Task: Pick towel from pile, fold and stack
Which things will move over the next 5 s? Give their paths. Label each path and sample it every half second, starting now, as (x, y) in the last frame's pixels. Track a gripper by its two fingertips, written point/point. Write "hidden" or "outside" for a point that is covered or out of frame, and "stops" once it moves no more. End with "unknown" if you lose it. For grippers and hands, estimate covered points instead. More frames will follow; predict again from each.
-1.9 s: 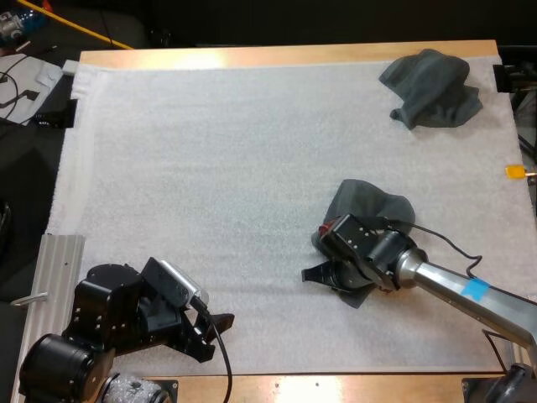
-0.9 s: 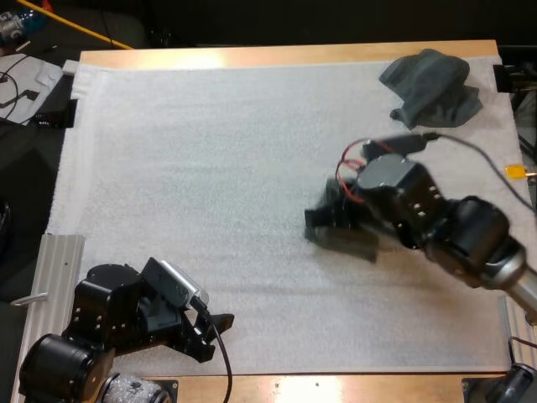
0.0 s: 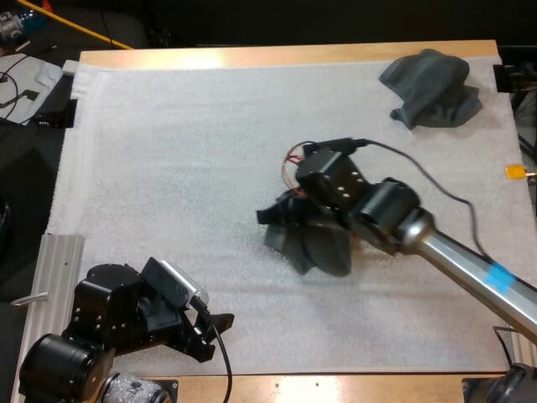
dark gray towel: (311, 236) (305, 239) (302, 243) (302, 243) (302, 243) (298, 237) (285, 214) (289, 204) (327, 230) stops
right gripper: (258, 216)/(268, 217) (257, 218)/(265, 215) (272, 232)/(279, 238) (273, 250)/(278, 255) (273, 268)/(277, 272) (272, 267)/(276, 270) (271, 233)/(275, 236) (282, 217)/(289, 220) (304, 236)/(320, 238) (299, 284)/(321, 285) (299, 294)/(323, 297)

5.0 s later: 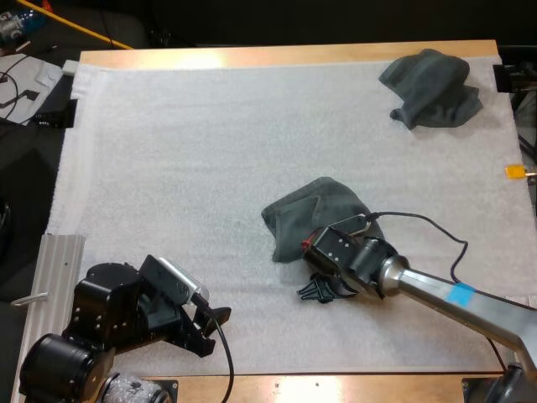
dark gray towel: (327, 230) (327, 230) (326, 231) (326, 233) (326, 236) (326, 238) stops
left gripper: (230, 313)/(212, 348) (230, 313)/(212, 348) (230, 313)/(212, 348) (234, 309)/(216, 341) (254, 287)/(237, 309) (271, 274)/(253, 287) (286, 266)/(266, 270) (294, 270)/(273, 269) (301, 275)/(280, 270) (297, 272)/(285, 271) (294, 269)/(289, 272)
right gripper: (299, 294)/(323, 297) (310, 296)/(326, 299) (321, 298)/(329, 302) (333, 299)/(335, 303) (340, 300)/(343, 304) (343, 300)/(346, 304) (343, 300)/(346, 304) (343, 300)/(346, 304) (343, 300)/(346, 304) (342, 297)/(344, 301) (341, 294)/(343, 298)

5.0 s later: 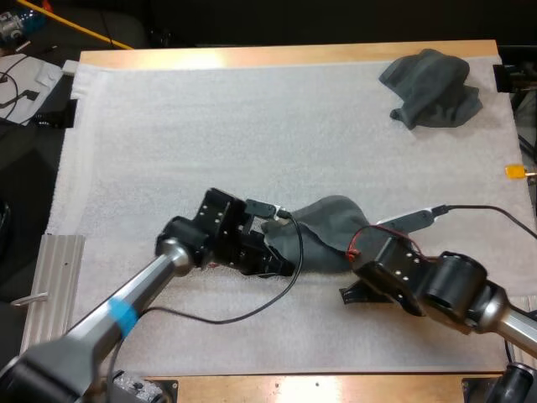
dark gray towel: (327, 242) (329, 249) (326, 262) (321, 267) (313, 246) (305, 224) (300, 213) (300, 218) stops
left gripper: (294, 269)/(289, 272) (278, 248)/(266, 270) (265, 260)/(249, 289) (255, 268)/(241, 290) (257, 242)/(247, 240) (256, 214)/(249, 200) (253, 188)/(248, 185) (252, 167)/(245, 180) (246, 173)/(233, 190) (231, 209)/(219, 231) (216, 244)/(206, 272)
right gripper: (341, 294)/(343, 298) (362, 284)/(364, 289) (376, 294)/(378, 298) (375, 282)/(376, 286) (359, 232)/(361, 236) (348, 186)/(351, 190) (346, 155)/(352, 164) (346, 143)/(356, 159) (347, 165)/(357, 176) (347, 221)/(358, 223) (347, 276)/(358, 269)

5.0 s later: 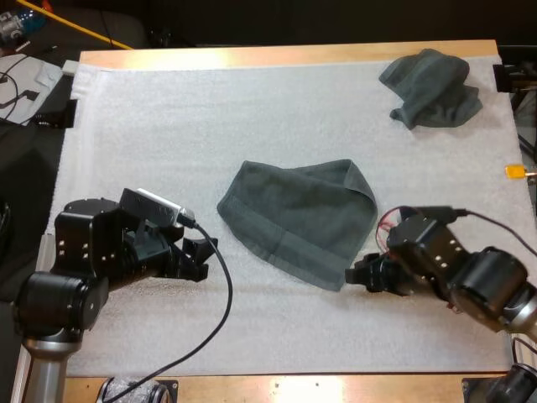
dark gray towel: (300, 218) (300, 218) (300, 218) (303, 221) (308, 225) (312, 229) (313, 230) (313, 230) (313, 230) (314, 230) (312, 238)
left gripper: (216, 244)/(206, 272) (217, 251)/(206, 278) (217, 258)/(206, 285) (223, 263)/(212, 287) (232, 267)/(220, 286) (241, 271)/(229, 286) (258, 266)/(239, 272) (261, 265)/(242, 268) (262, 265)/(248, 267) (262, 267)/(256, 271) (256, 270)/(253, 276)
right gripper: (347, 276)/(358, 269) (332, 272)/(345, 274) (318, 268)/(332, 279) (319, 272)/(331, 284) (329, 281)/(337, 288) (340, 290)/(344, 293) (342, 291)/(345, 294) (342, 291)/(345, 294) (343, 291)/(345, 294) (344, 291)/(346, 294) (346, 286)/(348, 289)

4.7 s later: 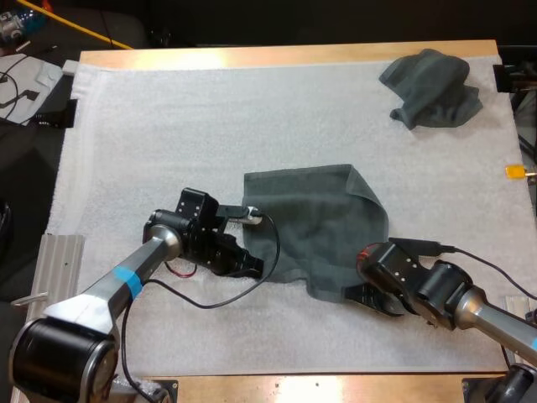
dark gray towel: (315, 230) (310, 243) (306, 267) (302, 300) (292, 287) (280, 258) (280, 247) stops
left gripper: (262, 268)/(259, 272) (253, 272)/(249, 279) (242, 278)/(236, 292) (228, 288)/(220, 313) (226, 280)/(219, 297) (244, 248)/(236, 236) (237, 216)/(232, 217) (240, 199)/(230, 197) (243, 172)/(232, 179) (232, 198)/(219, 211) (218, 236)/(207, 256)
right gripper: (344, 291)/(346, 294) (347, 282)/(349, 285) (355, 283)/(356, 287) (368, 299)/(370, 304) (359, 273)/(361, 277) (327, 202)/(329, 205) (330, 173)/(336, 179) (328, 154)/(343, 170) (332, 149)/(344, 163) (343, 179)/(355, 179) (323, 222)/(335, 216)

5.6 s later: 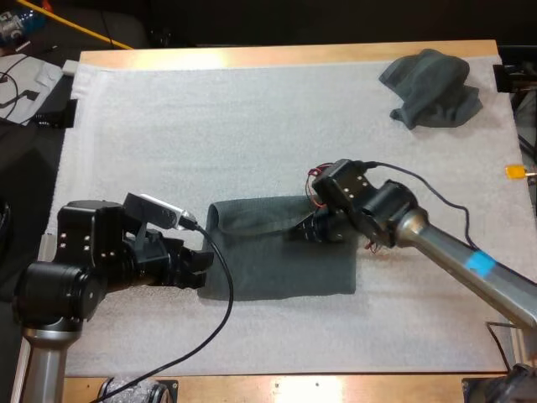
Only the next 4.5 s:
dark gray towel: (280, 246) (280, 246) (280, 245) (281, 231) stops
left gripper: (213, 259)/(203, 281) (213, 260)/(203, 281) (213, 261)/(203, 282) (213, 262)/(203, 282) (213, 262)/(203, 282) (213, 263)/(203, 283) (213, 272)/(202, 291) (212, 280)/(202, 300) (212, 287)/(202, 306) (213, 290)/(202, 308)
right gripper: (284, 234)/(296, 233) (270, 229)/(278, 228) (261, 226)/(266, 226) (251, 177)/(255, 180) (251, 153)/(254, 155) (275, 158)/(279, 161) (316, 207)/(324, 213) (357, 256)/(370, 264) (374, 286)/(390, 296) (356, 287)/(371, 299)

